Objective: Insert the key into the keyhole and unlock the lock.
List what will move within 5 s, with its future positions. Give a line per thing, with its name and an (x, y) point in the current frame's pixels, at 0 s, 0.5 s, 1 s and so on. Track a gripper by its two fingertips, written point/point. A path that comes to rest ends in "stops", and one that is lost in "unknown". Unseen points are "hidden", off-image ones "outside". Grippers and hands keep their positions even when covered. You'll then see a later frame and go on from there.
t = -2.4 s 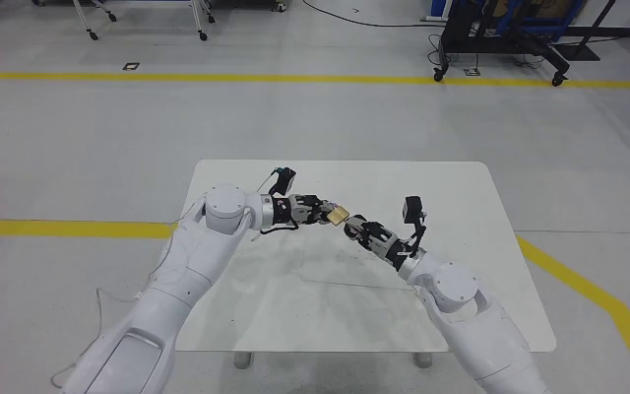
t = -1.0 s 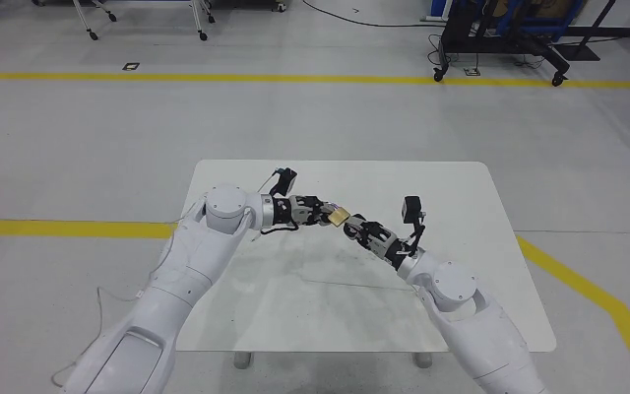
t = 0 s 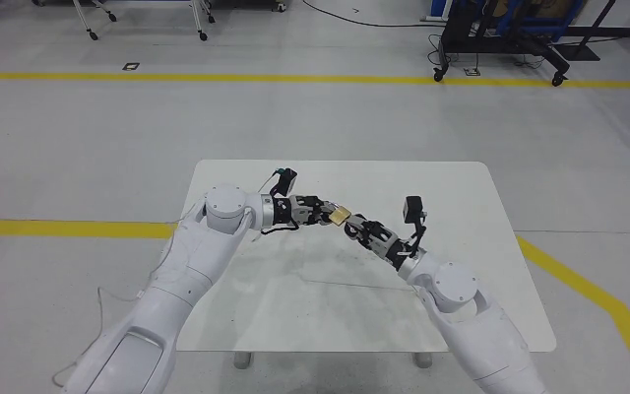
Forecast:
brass padlock: (337, 213) (337, 213) (335, 211) (335, 212) (336, 212) (336, 210) (336, 203) (340, 198) (342, 203) (344, 207) (347, 213)
small silver key: (348, 223) (348, 223) (348, 223) (350, 225) (349, 223) (347, 219) (347, 211) (351, 206) (353, 212) (356, 217) (359, 224)
robot's left gripper: (338, 207)/(339, 207) (338, 207)/(338, 207) (337, 206)/(337, 206) (337, 207)/(337, 206) (338, 208)/(339, 208) (338, 207)/(339, 206) (335, 196)/(335, 196) (341, 191)/(341, 191) (342, 196)/(342, 195) (346, 202)/(346, 202) (347, 202)/(347, 202)
robot's right gripper: (347, 215)/(348, 219) (348, 215)/(348, 221) (350, 219)/(350, 228) (352, 227)/(352, 227) (351, 224)/(351, 224) (348, 217)/(348, 220) (360, 204)/(352, 237) (368, 200)/(353, 226) (357, 209)/(355, 213) (360, 217)/(359, 217) (362, 220)/(362, 221)

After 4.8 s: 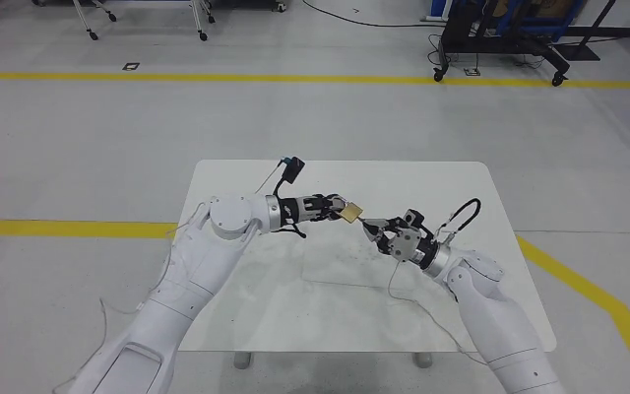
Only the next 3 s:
brass padlock: (348, 210) (346, 219) (345, 228) (342, 233) (337, 237) stops
small silver key: (360, 220) (357, 230) (353, 241) (347, 247) (341, 250) (336, 252) (336, 252)
robot's left gripper: (347, 202)/(347, 202) (346, 202)/(346, 202) (345, 210)/(345, 210) (347, 224)/(348, 224) (342, 237)/(359, 233) (319, 205)/(353, 188) (286, 165)/(318, 154)
robot's right gripper: (363, 219)/(362, 219) (366, 219)/(366, 220) (398, 193)/(370, 238) (432, 183)/(397, 225) (432, 183)/(397, 225) (429, 181)/(398, 222) (516, 119)/(461, 154)

